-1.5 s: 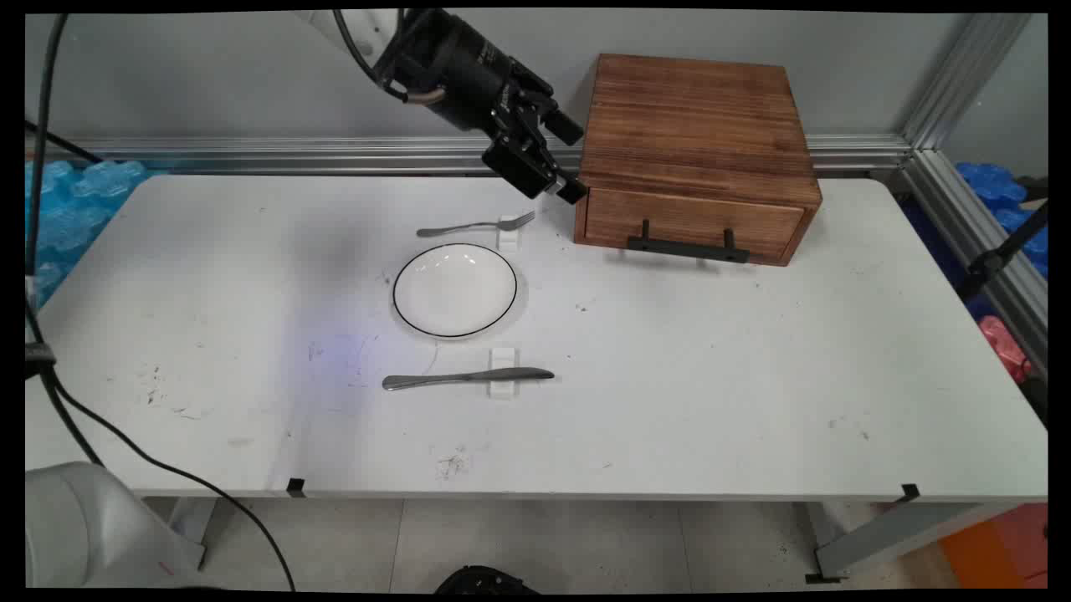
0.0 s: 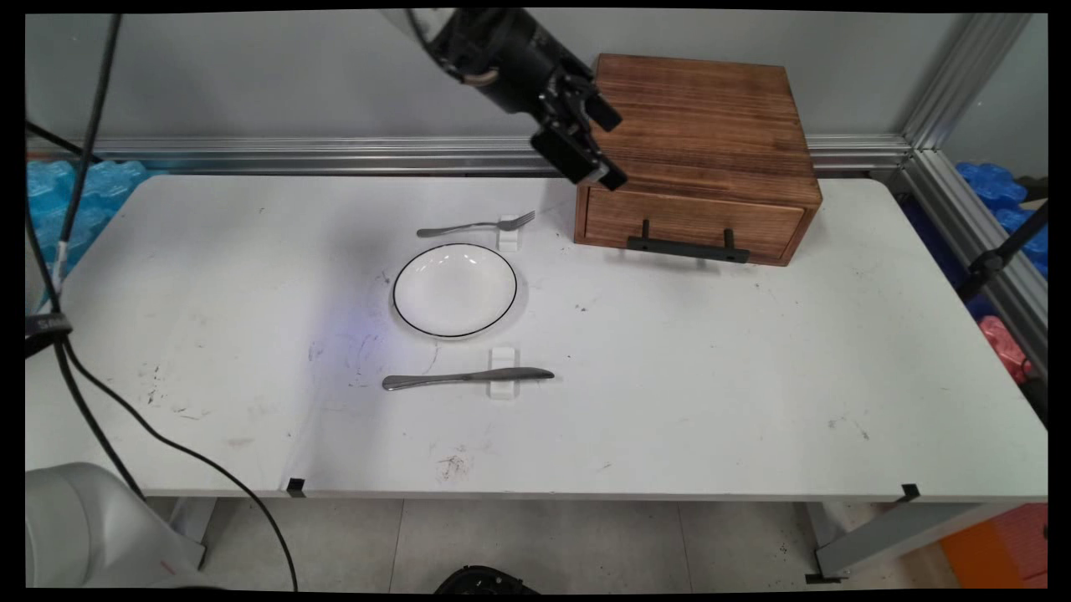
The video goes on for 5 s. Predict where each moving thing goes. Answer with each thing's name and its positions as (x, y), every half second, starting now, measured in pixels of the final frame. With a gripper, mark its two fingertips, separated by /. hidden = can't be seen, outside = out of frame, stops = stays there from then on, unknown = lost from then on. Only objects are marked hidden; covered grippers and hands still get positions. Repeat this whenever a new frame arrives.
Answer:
wooden drawer with black handle: (691, 174) (691, 174) (691, 174) (691, 174) (691, 174) (691, 174) (691, 174) (691, 174) (691, 181) (693, 192) (693, 206)
black robot gripper: (619, 182)/(614, 122) (649, 205)/(646, 153) (679, 227)/(677, 185) (702, 252)/(700, 217) (707, 268)/(703, 232) (708, 279)/(704, 240) (704, 287)/(701, 245) (702, 299)/(698, 250) (703, 313)/(699, 261) (704, 331)/(701, 278) (703, 352)/(699, 298)

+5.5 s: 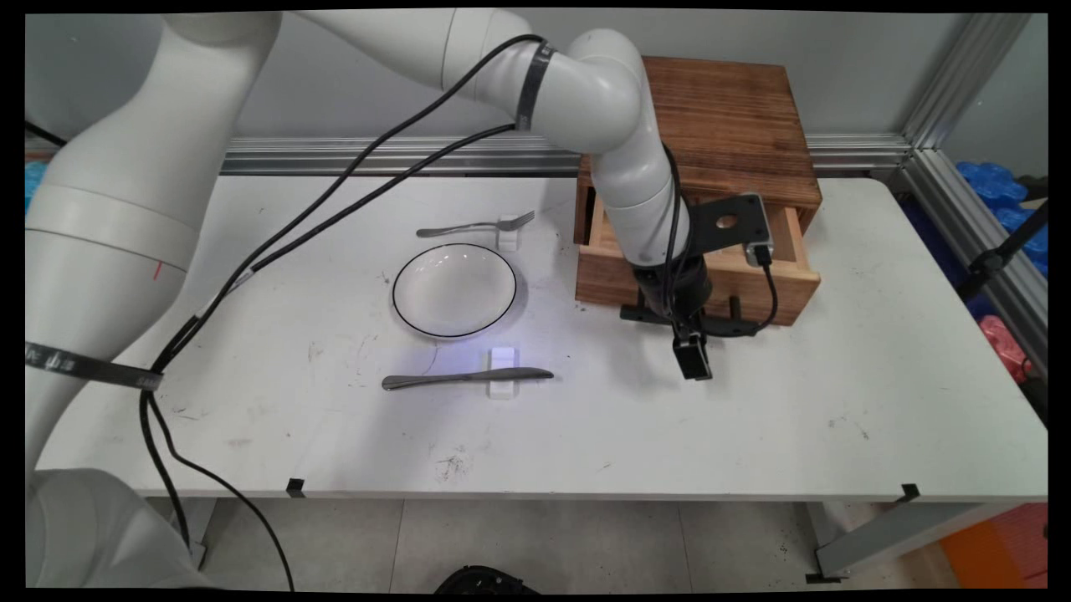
wooden drawer with black handle: (694, 224) (694, 240) (694, 249) (696, 260) (696, 269) (696, 280) (698, 293) stops
black robot gripper: (699, 378)/(694, 321) (694, 399)/(689, 342) (686, 413)/(683, 355) (681, 432)/(678, 370) (678, 447)/(674, 383) (674, 461)/(671, 396) (668, 482)/(666, 413) (667, 492)/(665, 418) (667, 502)/(664, 423) stops

